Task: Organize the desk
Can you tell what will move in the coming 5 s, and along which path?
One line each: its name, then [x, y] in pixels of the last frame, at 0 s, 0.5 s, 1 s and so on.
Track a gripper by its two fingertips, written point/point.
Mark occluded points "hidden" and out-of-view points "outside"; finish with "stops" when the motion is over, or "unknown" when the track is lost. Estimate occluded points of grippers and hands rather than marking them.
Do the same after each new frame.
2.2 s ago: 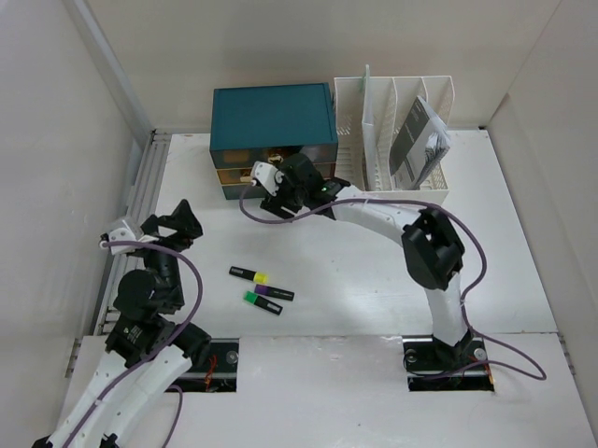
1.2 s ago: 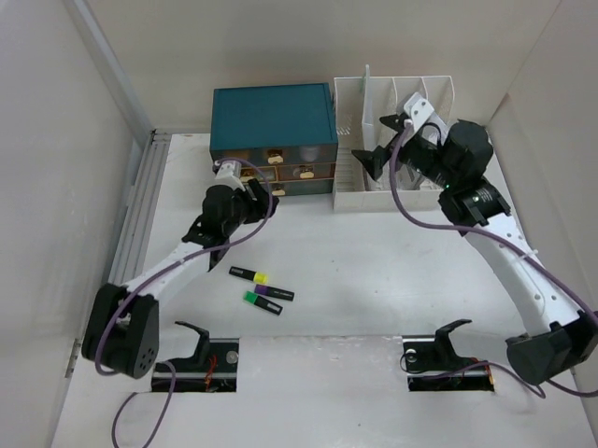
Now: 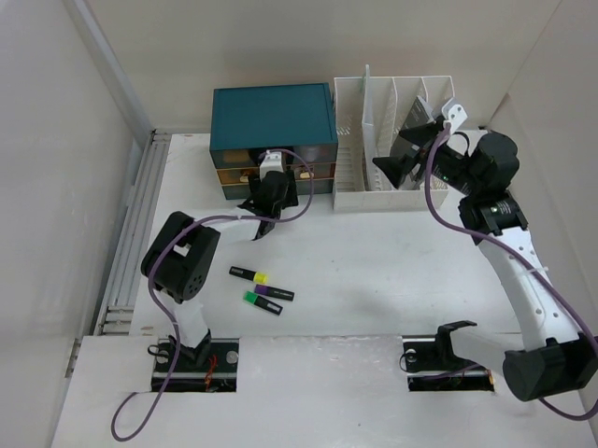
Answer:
robot's left gripper: [268, 192]/[290, 190] [264, 216]/[283, 208] [262, 209]/[275, 197] [269, 198]/[280, 186] [268, 202]/[278, 187] [274, 200]/[282, 185] [275, 200]/[281, 187] [278, 194]/[281, 187] [277, 198]/[279, 191] [276, 211]/[279, 204] [273, 216]/[276, 208]

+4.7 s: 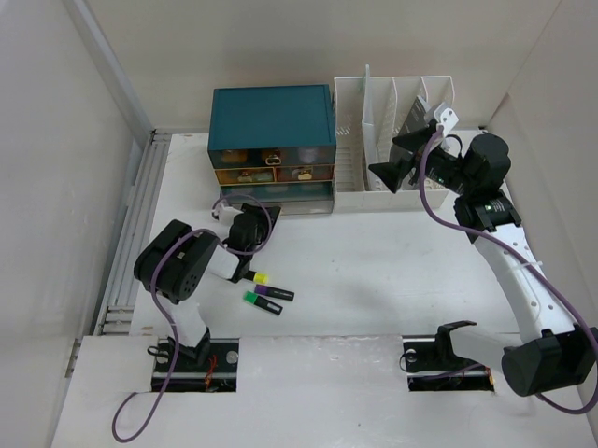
purple-capped highlighter: [274, 292] [274, 292] [274, 292] [274, 292] [274, 292] [274, 292] [274, 290] [274, 280] hidden hidden [291, 194]
green-capped highlighter: [263, 302] [263, 302] [263, 302] [263, 302] [263, 302] [263, 302] [262, 304] [259, 312] stops
robot's left gripper: [274, 214]/[277, 207] [270, 224]/[277, 208] [269, 227]/[281, 208] [241, 184]/[245, 183] [166, 212]/[204, 201] [149, 216]/[186, 201] [147, 217]/[184, 202] [157, 213]/[189, 204] [178, 208]/[206, 208] [240, 207]/[262, 218] [252, 216]/[278, 237]
robot's right gripper: [369, 164]/[391, 139] [369, 165]/[390, 140] [364, 176]/[379, 148] [305, 224]/[305, 214] [287, 285]/[284, 266] [282, 291]/[279, 273] [277, 305]/[275, 288] [272, 287]/[273, 279] [291, 228]/[294, 220] [301, 189]/[304, 181] [304, 188]/[308, 178]

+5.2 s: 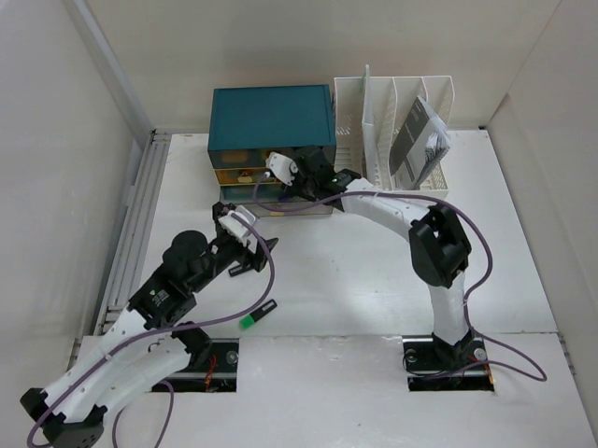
yellow-capped highlighter: [247, 266] [247, 266] [247, 266] [247, 266] [248, 262] [253, 248] hidden hidden [291, 206] stops
robot's left gripper: [251, 215]/[276, 237] [183, 211]/[214, 205] [170, 218]/[202, 206] [147, 230]/[175, 209] [146, 229]/[175, 208] [148, 228]/[178, 208] [149, 227]/[180, 208] [149, 227]/[180, 208] [151, 226]/[182, 208] stops
robot's right gripper: [304, 189]/[308, 178] [286, 220]/[285, 208] [264, 269]/[260, 258] [256, 261]/[254, 250] [255, 272]/[253, 262] [258, 254]/[257, 246] [282, 193]/[284, 185] [290, 192]/[293, 181] [274, 239]/[271, 228] [264, 306]/[257, 296] [260, 312]/[254, 302]

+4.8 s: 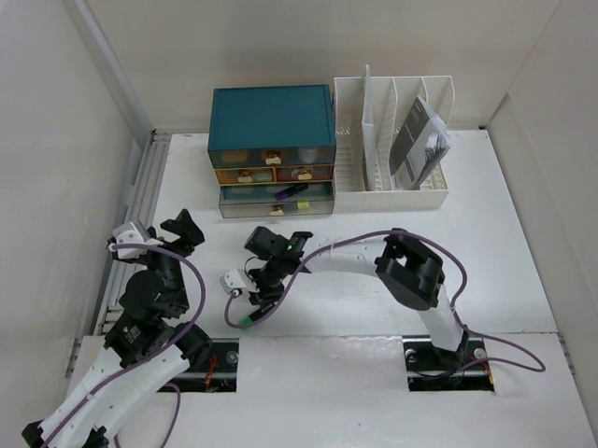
robot's right gripper: [261, 308]/[255, 298] [258, 313]/[252, 302] [257, 329]/[250, 319] [252, 320]/[248, 311] [258, 279]/[255, 271] [283, 209]/[284, 201] [288, 195]/[290, 187] [290, 197]/[293, 181] [274, 216]/[274, 216] [286, 214]/[286, 214] [297, 197]/[297, 197]

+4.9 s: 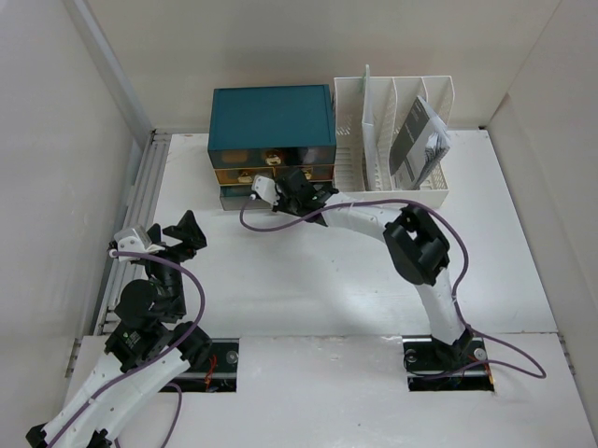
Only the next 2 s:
robot's right gripper: [295, 199]/[295, 199] [303, 189]/[303, 189] [309, 189]/[309, 189] [285, 212]/[285, 189] [331, 148]/[363, 125]

